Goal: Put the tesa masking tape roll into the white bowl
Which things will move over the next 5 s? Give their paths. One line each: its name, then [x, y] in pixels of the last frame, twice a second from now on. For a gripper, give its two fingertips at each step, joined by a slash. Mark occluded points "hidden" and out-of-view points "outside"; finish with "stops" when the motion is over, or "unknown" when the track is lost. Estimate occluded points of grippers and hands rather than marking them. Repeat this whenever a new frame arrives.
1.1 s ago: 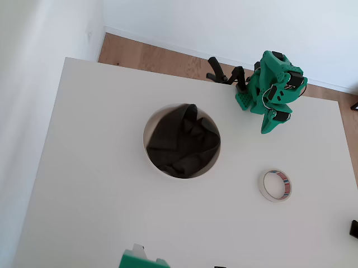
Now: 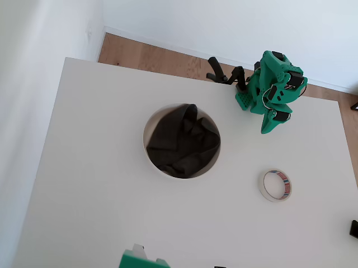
white masking tape roll: [275, 185] [275, 185] [275, 185] [275, 185] [275, 185] [275, 185] [276, 183] [277, 181] [288, 174] [260, 154] [179, 137]
gripper: [262, 134]/[262, 134] [262, 134]/[262, 134] [264, 144]/[264, 144] [271, 158]/[275, 169] [271, 162]/[274, 173] [269, 165]/[271, 176] [269, 167]/[271, 176] [272, 168]/[272, 170] [296, 170]/[296, 172] [245, 127]/[245, 127] [175, 126]/[174, 126]

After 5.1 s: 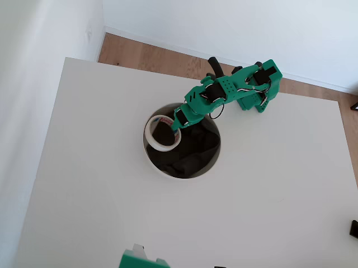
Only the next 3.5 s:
white masking tape roll: [163, 133] [163, 144] [164, 152] stops
gripper: [173, 129]/[172, 130] [180, 147]/[178, 147] [178, 145]/[172, 147] [175, 145]/[175, 145] [246, 151]/[246, 151] [312, 121]/[312, 121] [274, 134]/[274, 134] [268, 133]/[268, 133]

